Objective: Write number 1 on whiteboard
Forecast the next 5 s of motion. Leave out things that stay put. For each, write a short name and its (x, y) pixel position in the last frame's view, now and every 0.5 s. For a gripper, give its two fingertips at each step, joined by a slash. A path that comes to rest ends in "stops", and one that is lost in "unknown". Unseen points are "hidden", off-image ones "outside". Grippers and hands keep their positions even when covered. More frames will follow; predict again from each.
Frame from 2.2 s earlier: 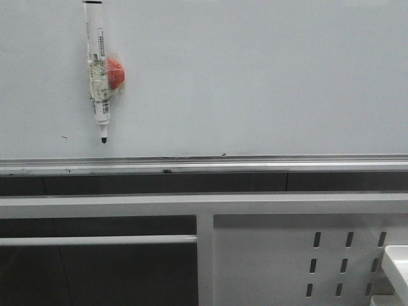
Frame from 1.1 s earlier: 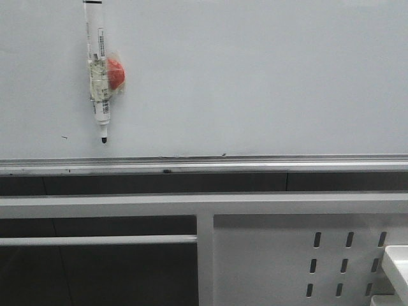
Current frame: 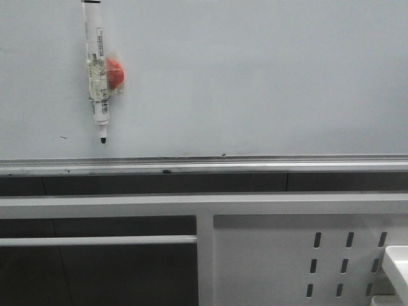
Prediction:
left gripper: outside outside outside outside outside (115, 101)/(72, 68) (111, 100)/(79, 75) (116, 91)/(93, 66) (122, 105)/(106, 78) (121, 112)/(110, 84) (129, 106)/(118, 75)

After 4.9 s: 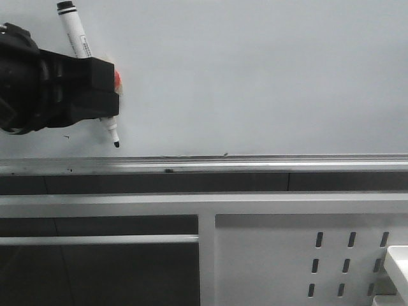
white marker with taped red magnet: (93, 71) (163, 41) (169, 25) (156, 29) (146, 37) (147, 36) (145, 38) (141, 41) (127, 52) (122, 68) (190, 37)
left gripper: (117, 105)/(110, 73) (180, 112)/(150, 83) (171, 95)/(141, 48) (154, 96)/(129, 43) (146, 104)/(122, 49) (148, 104)/(123, 50) (145, 100)/(121, 48) (142, 104)/(117, 50) (120, 119)/(96, 61) (111, 131)/(92, 80) outside
right gripper: outside outside outside (159, 43)/(140, 10) (151, 51)/(132, 17) (137, 64)/(118, 29) (133, 56)/(113, 22) (139, 57)/(115, 25) (150, 16)/(92, 16) (127, 29)/(118, 0) outside

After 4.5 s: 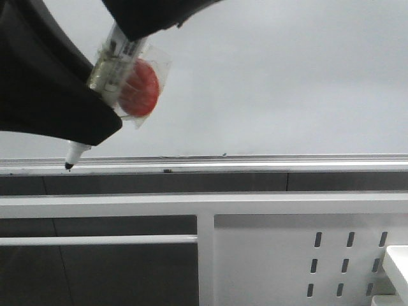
white marker with taped red magnet: (122, 68) (190, 37) (257, 6) (262, 1) (257, 5) (249, 13) (248, 27) (242, 104) (211, 91) (94, 30) (21, 3)
right gripper: (127, 29)/(118, 0) outside outside (381, 13)/(353, 0) (336, 30)/(303, 0) (304, 44)/(267, 0) (293, 57)/(262, 16) (251, 146)/(238, 94) (237, 107)/(209, 70) outside outside

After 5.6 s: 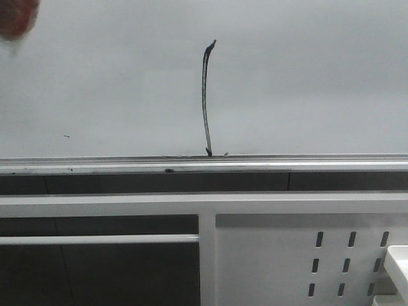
white marker with taped red magnet: (5, 8) (4, 12) (4, 17) (75, 21) (106, 34) (122, 49) (136, 59) (139, 49) (138, 45) stops
left gripper: outside outside outside (92, 45)/(80, 0) (109, 56)/(95, 9) (130, 71)/(114, 20) (147, 81)/(130, 29) (150, 72)/(134, 28) (154, 65)/(135, 17) (157, 59)/(136, 8) outside

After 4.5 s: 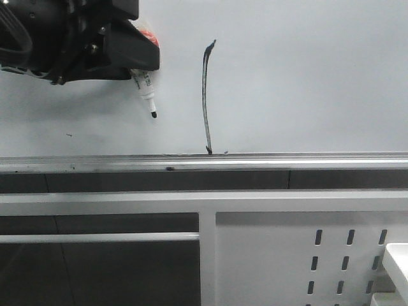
white marker with taped red magnet: (136, 43) (136, 44) (136, 44) (136, 45) (136, 45) (138, 45) (139, 45) (138, 45) (132, 46) stops

